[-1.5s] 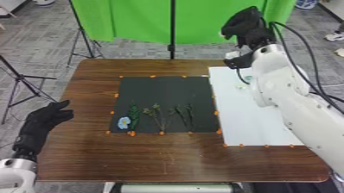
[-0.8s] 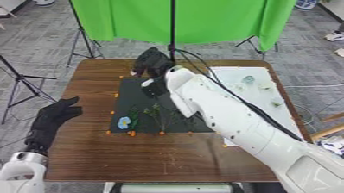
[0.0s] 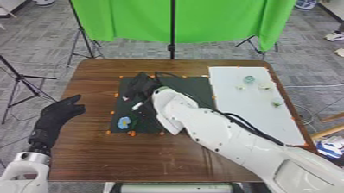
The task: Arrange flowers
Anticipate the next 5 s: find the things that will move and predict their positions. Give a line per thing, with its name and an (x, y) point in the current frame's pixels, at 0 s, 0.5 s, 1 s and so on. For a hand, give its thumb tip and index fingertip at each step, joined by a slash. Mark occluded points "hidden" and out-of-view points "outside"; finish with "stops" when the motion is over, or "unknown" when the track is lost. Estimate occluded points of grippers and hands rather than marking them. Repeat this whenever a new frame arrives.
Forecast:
pink flower: (126, 98) (128, 98) (130, 98) (131, 98) (133, 98) stops
pale blue-white flower: (276, 103) (276, 103) (276, 103) hidden hidden hidden hidden (276, 103) (276, 103) (273, 62) (186, 63)
left robot hand: (81, 111)/(80, 96) (82, 112)/(82, 95) (82, 112)/(83, 95) (79, 113)/(81, 96) (76, 114)/(78, 98) stops
right robot hand: (131, 100)/(125, 96) (132, 100)/(127, 96) (133, 101)/(128, 95) (149, 71)/(147, 62) (164, 42)/(166, 28) (185, 25)/(190, 9) (227, 61)/(235, 49) (269, 96)/(279, 90) (271, 107)/(273, 100) (269, 66)/(273, 57) (185, 67)/(184, 59)

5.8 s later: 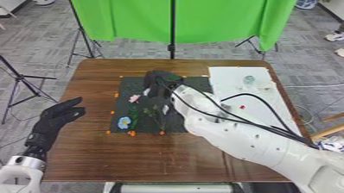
pale blue-white flower: (147, 92) (144, 101) (146, 107) (147, 105) (148, 104) (147, 105) (142, 114) stops
right robot hand: (150, 96)/(145, 88) (147, 104)/(141, 97) (149, 109)/(141, 103) (150, 108)/(144, 101) (151, 107)/(146, 100) (150, 108)/(145, 99) (151, 105)/(145, 92) (153, 84)/(150, 69) (164, 65)/(164, 51) (211, 57)/(217, 50) (221, 68)/(225, 62)

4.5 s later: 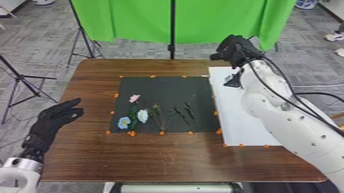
small white flower: hidden hidden hidden (241, 87) (212, 74) (176, 78) (163, 96) (163, 105) (164, 110) stops
right robot hand: (211, 57)/(217, 50) (221, 68)/(225, 62) (232, 79)/(232, 73) (242, 90)/(240, 85) (214, 76)/(211, 72) (178, 79)/(176, 74) (165, 97)/(163, 93) (166, 105)/(162, 101) (167, 110)/(161, 105) (171, 100)/(167, 94) (178, 72)/(178, 64)

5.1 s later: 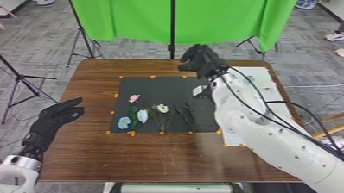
large cream flower: (266, 86) (266, 86) (266, 86) (266, 86) (248, 72) (197, 67) (176, 88) (178, 95) (180, 102) (183, 106) (185, 107)
right robot hand: (179, 68)/(180, 60) (233, 77)/(241, 68) (259, 86)/(268, 78) (263, 90)/(265, 85) (249, 73)/(247, 68) (199, 66)/(196, 61) (179, 87)/(175, 82) (180, 95)/(176, 90) (182, 102)/(179, 97) (185, 105)/(180, 101) (188, 105)/(181, 100)

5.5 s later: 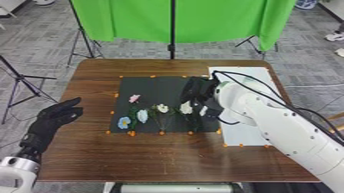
round teal flower: (249, 80) (249, 80) (249, 80) (249, 80) (249, 80) (249, 80) (249, 80) (248, 80) (247, 80) (234, 78) (210, 94)
right robot hand: (191, 106)/(181, 100) (193, 103)/(189, 96) (192, 110)/(192, 103) (191, 117)/(192, 109) (191, 118)/(191, 109) (225, 82)/(233, 72) (242, 79)/(249, 71) (245, 82)/(248, 77) (244, 84)/(243, 79) (233, 82)/(233, 75) (211, 98)/(211, 90)

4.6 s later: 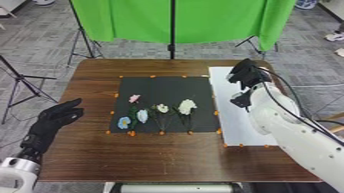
round teal flower: (231, 77) (205, 99) (202, 108) (200, 112) (202, 111) (206, 109) (201, 114) (198, 117) stops
left robot hand: (76, 115)/(81, 100) (77, 114)/(82, 98) (77, 114)/(82, 98) (77, 113)/(82, 98) (77, 113)/(83, 98) (77, 113)/(83, 98) (77, 113)/(82, 98) (77, 113)/(82, 98) (73, 109)/(78, 94) (86, 102)/(85, 89) (75, 102)/(72, 89)
right robot hand: (230, 81)/(230, 73) (206, 102)/(206, 94) (201, 111)/(201, 104) (201, 115)/(200, 107) (204, 114)/(202, 106) (206, 113)/(203, 105) (198, 115)/(199, 105) (193, 111)/(199, 101) (234, 65)/(236, 47) (243, 77)/(253, 67) (243, 83)/(251, 73)

